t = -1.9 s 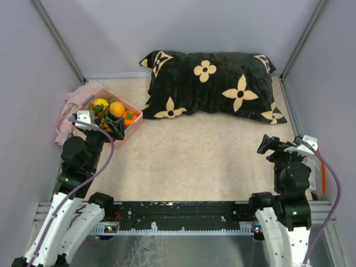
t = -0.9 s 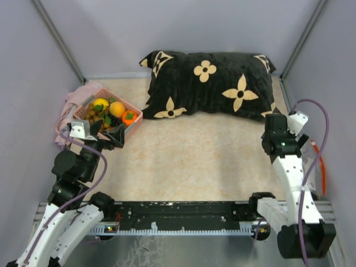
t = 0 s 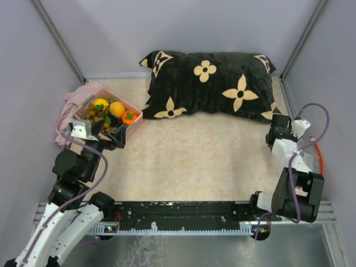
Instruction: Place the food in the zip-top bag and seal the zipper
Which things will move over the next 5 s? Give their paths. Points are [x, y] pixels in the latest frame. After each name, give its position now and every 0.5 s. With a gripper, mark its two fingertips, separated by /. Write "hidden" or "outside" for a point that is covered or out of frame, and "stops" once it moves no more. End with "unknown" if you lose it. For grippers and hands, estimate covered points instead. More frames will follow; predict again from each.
clear zip-top bag with orange zipper: [307, 166] [269, 148] [226, 146] [183, 145] [171, 145] [170, 145] [169, 143] [169, 143] [176, 144] [184, 145] [184, 144]
robot's left gripper: [106, 120]/[126, 123] [109, 120]/[129, 123] [124, 120]/[142, 125] [139, 129]/[155, 131] [147, 138]/[158, 137] [154, 147]/[159, 147] [155, 145]/[155, 145] [155, 142]/[155, 142] [164, 140]/[164, 140] [172, 144]/[172, 144] [171, 143]/[171, 143]
robot's right gripper: [287, 149]/[288, 149] [258, 137]/[258, 137] [209, 137]/[209, 137] [191, 153]/[191, 152] [187, 154]/[187, 153] [187, 152]/[187, 152] [187, 151]/[187, 149] [191, 149]/[198, 139] [183, 139]/[193, 135] [174, 131]/[183, 130] [174, 132]/[180, 132]

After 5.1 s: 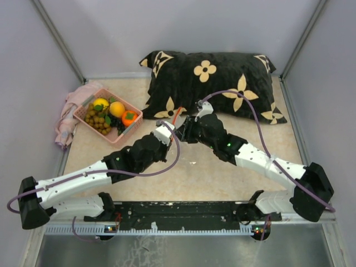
clear zip-top bag with orange zipper: [185, 144] [184, 143] [184, 141] [185, 140] [183, 140] [179, 141] [177, 141] [175, 141] [174, 142] [171, 144] [171, 144]
robot's left gripper: [171, 143]/[171, 143] [173, 146]/[173, 146] [173, 146]/[173, 146] [162, 138]/[173, 144] [156, 130]/[173, 133] [158, 127]/[174, 129] [158, 132]/[171, 134] [151, 137]/[161, 138] [159, 140]/[167, 141] [163, 141]/[163, 141] [160, 142]/[160, 142]
robot's right gripper: [174, 132]/[180, 132] [171, 135]/[178, 135] [171, 135]/[173, 135] [177, 133]/[177, 133] [175, 134]/[176, 134] [176, 136]/[176, 136] [178, 136]/[178, 136] [179, 135]/[180, 135] [175, 135]/[176, 135] [175, 139]/[181, 136] [176, 149]/[182, 147]

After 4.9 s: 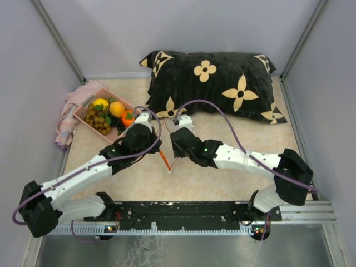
clear zip-top bag with orange zipper: [171, 145] [174, 139] [179, 135] [182, 137] [182, 138] [179, 138] [179, 140] [187, 139] [192, 137] stops
robot's left gripper: [161, 142]/[161, 142] [156, 140]/[156, 140] [160, 142]/[161, 142] [157, 135]/[171, 138] [159, 131]/[173, 134] [167, 133]/[167, 133] [168, 132]/[168, 132] [169, 136]/[169, 136] [177, 146]/[177, 146] [172, 137]/[179, 139] [158, 124]/[170, 126]
robot's right gripper: [174, 148]/[181, 146] [190, 140]/[191, 140] [196, 132]/[197, 132] [195, 131]/[195, 131] [192, 134]/[192, 133] [189, 139]/[194, 137] [188, 147]/[193, 144] [196, 136]/[196, 135] [201, 129]/[202, 129] [201, 131]/[202, 131] [208, 133]/[208, 133]

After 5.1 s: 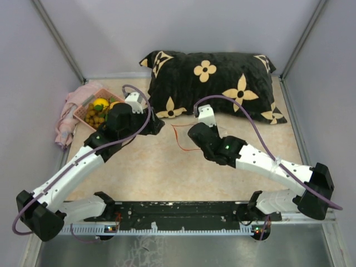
clear zip-top bag with orange zipper: [195, 137] [193, 135] [192, 136] [192, 135] [191, 135] [190, 135] [189, 136] [188, 135] [187, 137] [185, 139] [182, 141]
orange persimmon: hidden [130, 118] [130, 118] [129, 118] [129, 119] [129, 122] [130, 124] [145, 125] [163, 127] [173, 132] [173, 136]
robot's left gripper: [150, 121]/[163, 122] [119, 114]/[135, 110] [119, 116]/[134, 111] [123, 122]/[137, 118] [124, 122]/[138, 118] [120, 120]/[135, 117] [122, 125]/[136, 122] [140, 126]/[151, 125] [159, 126]/[168, 131] [172, 130]/[181, 138] [168, 134]/[179, 142]
robot's right gripper: [208, 133]/[208, 133] [205, 132]/[206, 132] [204, 133]/[204, 132] [203, 133]/[203, 132] [202, 134]/[202, 134] [202, 134]/[203, 134] [200, 134]/[201, 134] [197, 134]/[197, 134] [193, 136]/[193, 136] [190, 138]/[190, 138] [187, 136]/[187, 136]

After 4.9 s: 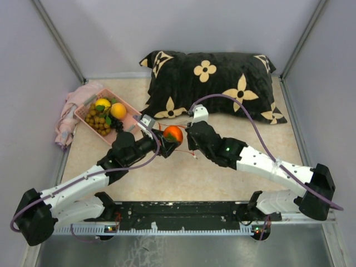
orange persimmon: [173, 136] [174, 136] [187, 145] [185, 146] [185, 146] [186, 145] [186, 145] [186, 145] [187, 145] [190, 143] [193, 142]
yellow-brown longan bunch with leaves: [98, 119] [98, 119] [98, 119] [98, 119] [98, 119] [98, 119] [98, 119] [100, 119] [101, 118] [102, 117] [103, 114]
robot's left gripper: [169, 134]/[180, 142] [168, 134]/[181, 143] [164, 133]/[179, 140] [145, 142]/[161, 145] [136, 134]/[154, 135] [116, 115]/[134, 112] [102, 107]/[120, 105] [101, 108]/[114, 108] [104, 108]/[105, 108] [94, 101]/[94, 101] [92, 97]/[92, 97]
robot's right gripper: [187, 136]/[188, 136] [186, 136]/[186, 136] [186, 136]/[186, 136] [186, 137]/[186, 137] [191, 136]/[192, 136] [194, 136]/[195, 136] [194, 136]/[195, 136] [195, 136]/[195, 135] [195, 135]/[196, 135] [198, 134]/[198, 134] [197, 131]/[197, 131]

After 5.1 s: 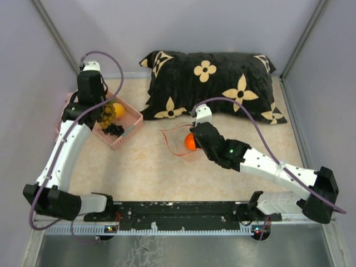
clear zip-top bag with orange zipper: [185, 142] [183, 143] [183, 143] [182, 145] [183, 146] [187, 147] [189, 146] [191, 146] [192, 147] [190, 149] [189, 151]
orange persimmon: [193, 142] [191, 143] [189, 144] [185, 146] [184, 148] [192, 148] [197, 147] [200, 146] [202, 145] [202, 145] hidden
yellow-brown longan bunch with leaves: [103, 114] [131, 115] [155, 124] [168, 131] [171, 135] [172, 141] [173, 144] [174, 146] [175, 149] [177, 153] [177, 157]
robot's left gripper: [96, 95]/[96, 95] [131, 103]/[131, 103] [148, 111]/[148, 111] [156, 122]/[156, 122] [160, 125]/[160, 125] [162, 130]/[162, 130] [166, 133]/[166, 133] [168, 131]/[168, 131] [174, 139]/[174, 139] [181, 143]/[181, 143] [186, 144]/[186, 144]
robot's right gripper: [197, 131]/[197, 131] [196, 132]/[196, 132] [192, 134]/[193, 134] [189, 135]/[190, 135] [190, 136]/[190, 136] [191, 137]/[192, 137] [190, 138]/[190, 138] [189, 140]/[189, 140] [190, 139]/[190, 139] [189, 138]/[189, 138] [185, 141]/[185, 141]

